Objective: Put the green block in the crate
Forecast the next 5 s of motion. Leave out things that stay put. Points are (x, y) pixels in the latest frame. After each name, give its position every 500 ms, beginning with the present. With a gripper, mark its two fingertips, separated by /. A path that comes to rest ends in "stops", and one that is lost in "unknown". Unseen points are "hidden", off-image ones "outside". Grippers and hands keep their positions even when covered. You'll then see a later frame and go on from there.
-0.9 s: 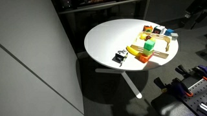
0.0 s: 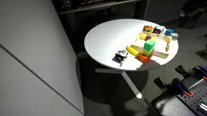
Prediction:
green block: (149, 45) (149, 45) (149, 45) (149, 45) (149, 45) (149, 45) (149, 45) (149, 45) (150, 44) (151, 42) (152, 42)
black robot gripper: (179, 23)/(190, 26) (169, 21)/(182, 25) (160, 27)/(172, 27) (154, 34)/(164, 32) (151, 41)/(160, 38) (150, 45)/(158, 40) (148, 45)/(155, 41) (147, 46)/(153, 41) (147, 44)/(152, 40) (148, 41)/(154, 37) (151, 37)/(158, 34)

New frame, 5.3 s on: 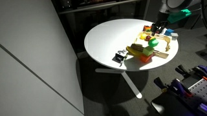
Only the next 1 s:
black robot gripper: (153, 35)/(160, 32) (153, 34)/(162, 33) (156, 32)/(167, 31)

